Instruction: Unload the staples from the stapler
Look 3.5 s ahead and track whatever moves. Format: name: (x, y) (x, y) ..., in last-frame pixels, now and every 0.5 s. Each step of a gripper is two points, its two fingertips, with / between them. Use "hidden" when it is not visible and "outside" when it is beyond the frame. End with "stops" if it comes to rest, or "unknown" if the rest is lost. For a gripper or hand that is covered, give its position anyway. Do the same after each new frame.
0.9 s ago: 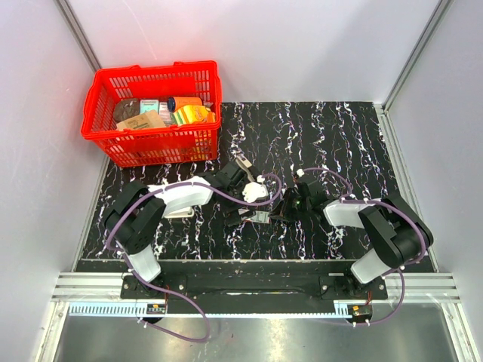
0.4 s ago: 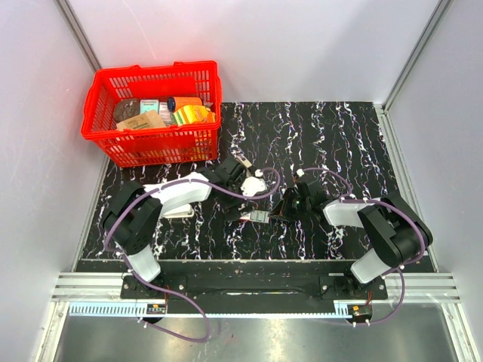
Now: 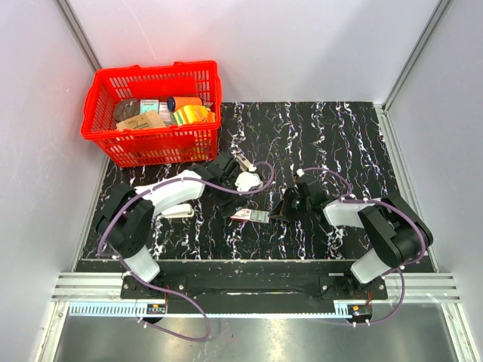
inner box tray with staples: (260, 216) (260, 216) (260, 216) (258, 216) (252, 215) (246, 215) hidden hidden
left gripper: (225, 216)/(245, 204) (225, 218)/(247, 207) (227, 219)/(248, 208) (228, 219)/(250, 209) (230, 219)/(251, 209) (231, 219)/(253, 208) (230, 214)/(251, 202) (227, 203)/(249, 192)
right gripper: (269, 217)/(272, 213) (269, 217)/(272, 213) (269, 217)/(272, 213) (267, 216)/(270, 213) (261, 215)/(264, 212) (257, 215)/(259, 211) (270, 212)/(266, 208) (278, 207)/(270, 203)

